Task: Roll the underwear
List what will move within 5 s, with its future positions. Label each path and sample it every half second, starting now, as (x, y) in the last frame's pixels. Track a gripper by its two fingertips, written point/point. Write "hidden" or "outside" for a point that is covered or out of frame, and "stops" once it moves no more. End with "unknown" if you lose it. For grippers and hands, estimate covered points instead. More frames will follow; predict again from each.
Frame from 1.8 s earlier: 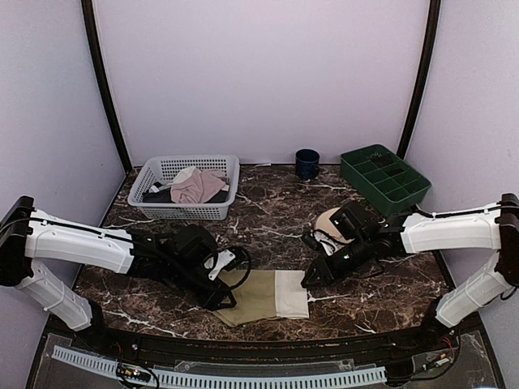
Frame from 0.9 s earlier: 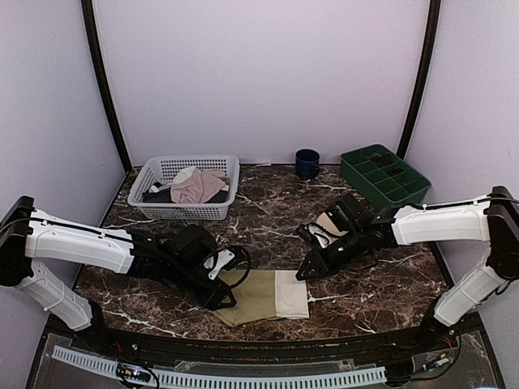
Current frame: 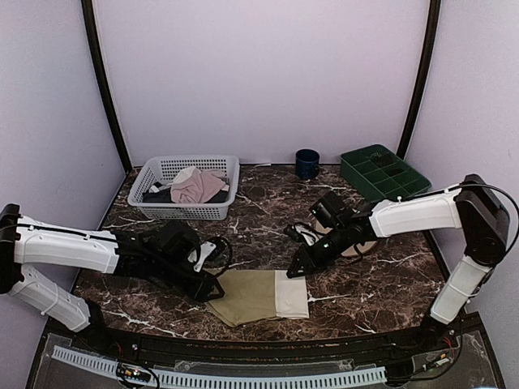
robot's left gripper: (213, 288)/(223, 294) (205, 283)/(216, 287) (204, 284)/(214, 287) (212, 275)/(222, 283) (212, 258)/(218, 273) (210, 260)/(216, 276) (209, 272)/(211, 289) (223, 302)/(220, 316) (232, 312)/(228, 326) (230, 312)/(227, 323) (233, 312)/(232, 319)
robot's right gripper: (288, 275)/(293, 274) (284, 278)/(287, 277) (291, 286)/(293, 286) (288, 273)/(293, 271) (287, 307)/(291, 298) (289, 325)/(293, 316) (291, 323)/(291, 323) (294, 314)/(294, 314) (293, 324)/(295, 316) (290, 320)/(290, 319) (291, 318)/(291, 318)

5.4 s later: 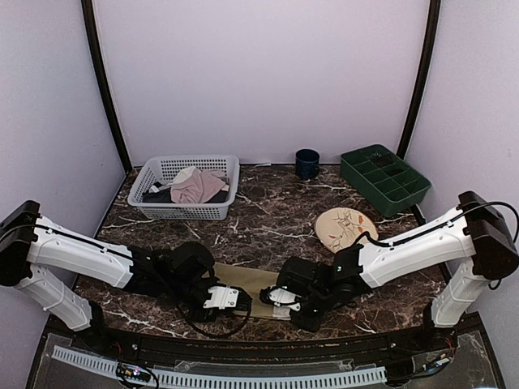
olive underwear with white waistband: (258, 293) (259, 288) (261, 285) (263, 283) (264, 283) (264, 283) (269, 276) (272, 270) (269, 271) (265, 277) (265, 277)
robot's left gripper: (232, 312)/(232, 314) (236, 290)/(235, 291) (244, 271)/(244, 272) (250, 268)/(250, 270) (238, 247)/(243, 259) (231, 284)/(237, 291) (220, 279)/(226, 282) (233, 233)/(244, 239) (218, 233)/(229, 239) (222, 288)/(227, 302) (248, 305)/(248, 322)
robot's right gripper: (294, 319)/(294, 319) (298, 302)/(298, 301) (303, 282)/(303, 282) (306, 278)/(306, 278) (311, 262)/(319, 254) (297, 269)/(303, 264) (305, 260)/(310, 257) (308, 267)/(310, 266) (290, 296)/(291, 295) (290, 309)/(293, 307) (265, 294)/(269, 293)

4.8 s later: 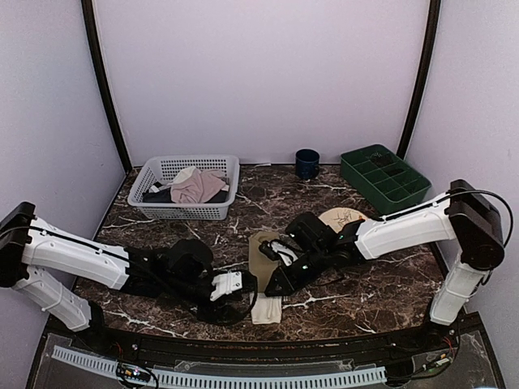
olive underwear with white waistband: (265, 277) (265, 277) (266, 285) (266, 289) (265, 280) (264, 276) (264, 276) (264, 277) (264, 279) (266, 290) (267, 292)
robot's left gripper: (242, 299)/(243, 317) (260, 309)/(259, 326) (260, 324)/(260, 325) (262, 309)/(262, 310) (258, 297)/(258, 298) (259, 294)/(259, 296) (252, 287)/(255, 295) (259, 288)/(260, 305) (261, 307)/(261, 310) (264, 322)/(264, 323) (264, 317)/(264, 318)
robot's right gripper: (266, 293)/(270, 292) (269, 295)/(272, 294) (275, 300)/(278, 299) (293, 280)/(296, 279) (291, 281)/(294, 280) (275, 290)/(277, 290) (272, 298)/(273, 298) (272, 298)/(274, 298) (279, 291)/(284, 289) (315, 239)/(336, 229) (295, 300)/(315, 279)

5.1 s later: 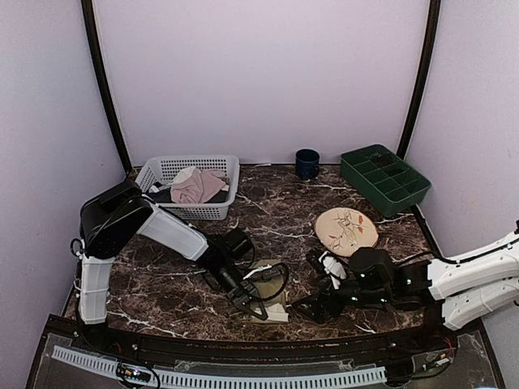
olive underwear with white waistband: (267, 292) (267, 292) (267, 292) (267, 292) (266, 292) (264, 293) (259, 290) (258, 288) (257, 288) (256, 289) (252, 288)
robot's left gripper: (264, 317)/(264, 318) (260, 319)/(260, 319) (260, 319)/(260, 319) (260, 319)/(260, 319) (261, 318)/(260, 319) (261, 318)/(260, 318) (237, 297)/(241, 303) (190, 218)/(212, 234) (216, 282)/(226, 314) (245, 299)/(245, 325) (254, 309)/(253, 317)
robot's right gripper: (293, 305)/(312, 283) (269, 334)/(285, 307) (267, 334)/(283, 306) (283, 328)/(286, 304) (281, 333)/(281, 313) (271, 318)/(271, 314) (269, 318)/(269, 318) (261, 310)/(262, 309) (262, 313)/(262, 312) (261, 310)/(261, 310) (261, 308)/(262, 308)

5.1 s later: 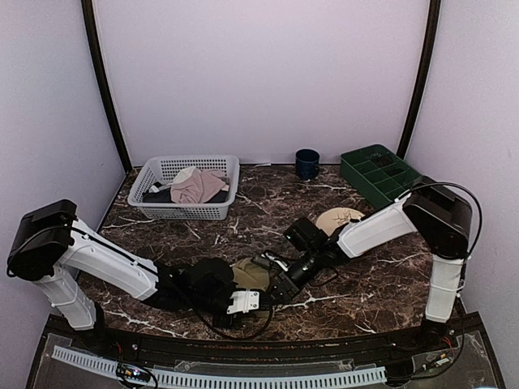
olive underwear with white waistband: (251, 288) (258, 290) (260, 296) (260, 297) (260, 297) (260, 298) (258, 299) (260, 300) (264, 300) stops
robot's left gripper: (254, 311)/(254, 316) (256, 313)/(256, 316) (259, 318)/(259, 320) (261, 318)/(260, 319) (257, 303)/(256, 310) (232, 260)/(237, 277) (242, 306)/(242, 324) (252, 315)/(251, 321) (257, 317)/(257, 319) (259, 314)/(258, 315) (259, 314)/(258, 314)
robot's right gripper: (263, 305)/(266, 303) (285, 299)/(294, 274) (273, 316)/(276, 291) (268, 324)/(269, 307) (267, 321)/(267, 319) (264, 318)/(264, 317) (262, 319)/(263, 318) (263, 318)/(263, 317) (275, 298)/(280, 289) (273, 324)/(275, 307) (270, 320)/(272, 304)

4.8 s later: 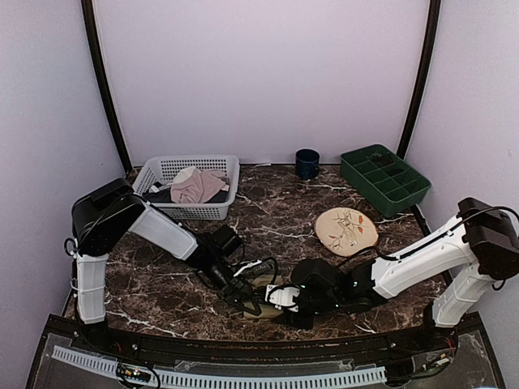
olive underwear with white waistband: (264, 297) (263, 297) (256, 302) (261, 302) (259, 306) (258, 307) (261, 307) stops
robot's left gripper: (259, 314)/(258, 314) (256, 311)/(254, 315) (217, 263)/(220, 275) (223, 289)/(226, 302) (236, 290)/(238, 311) (258, 303)/(257, 322) (259, 311)/(259, 315) (260, 308)/(260, 310) (261, 308)/(262, 309) (257, 304)/(258, 306) (239, 270)/(242, 284)
robot's right gripper: (272, 321)/(275, 304) (269, 315)/(269, 313) (267, 319)/(267, 317) (271, 317)/(272, 315) (268, 323)/(268, 322) (267, 322)/(268, 322) (270, 317)/(273, 313) (282, 299)/(286, 285) (275, 316)/(277, 299) (272, 313)/(272, 311) (273, 311)/(274, 309)

